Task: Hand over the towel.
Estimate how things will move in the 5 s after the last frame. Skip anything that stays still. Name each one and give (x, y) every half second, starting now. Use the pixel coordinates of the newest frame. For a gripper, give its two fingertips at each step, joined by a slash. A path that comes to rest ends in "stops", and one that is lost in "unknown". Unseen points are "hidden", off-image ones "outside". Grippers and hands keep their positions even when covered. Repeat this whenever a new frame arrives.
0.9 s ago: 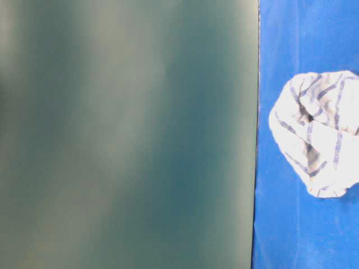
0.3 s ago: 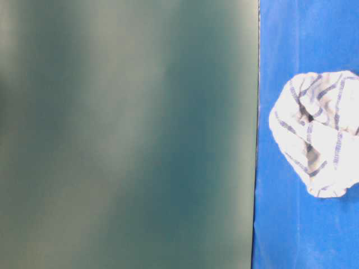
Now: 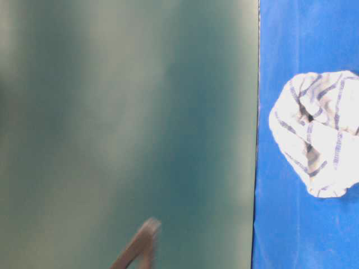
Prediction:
white towel with blue stripes: (320, 131) (320, 131) (312, 132) (281, 134) (171, 208) (162, 218) (166, 209) (144, 226) (145, 248) (176, 238) (204, 202)
left gripper: (156, 224)/(152, 220) (292, 182)/(277, 174) (322, 165)/(311, 162) (237, 170)/(233, 167) (88, 247)/(84, 246) (74, 259)/(70, 258) (84, 243)/(80, 242) (80, 245)/(75, 244) (77, 253)/(70, 252) (82, 248)/(67, 253) (82, 238)/(58, 257)
right gripper: outside outside outside outside outside outside (98, 202)/(116, 191) (104, 236)/(120, 219) (116, 264)/(124, 248) (123, 242)/(127, 233) (143, 194)/(147, 185)

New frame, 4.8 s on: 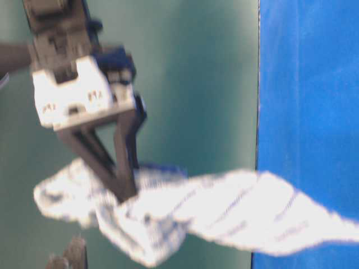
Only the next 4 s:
white towel with blue stripes: (194, 212) (229, 180) (264, 149) (294, 125) (308, 134) (322, 147) (331, 174) stops
right gripper: (128, 202)/(132, 193) (179, 175)/(182, 167) (230, 148)/(232, 141) (278, 127)/(279, 120) (315, 128)/(315, 122) (312, 127)/(313, 121) (158, 115)/(168, 108) (101, 92)/(110, 88) (81, 34)/(90, 30)

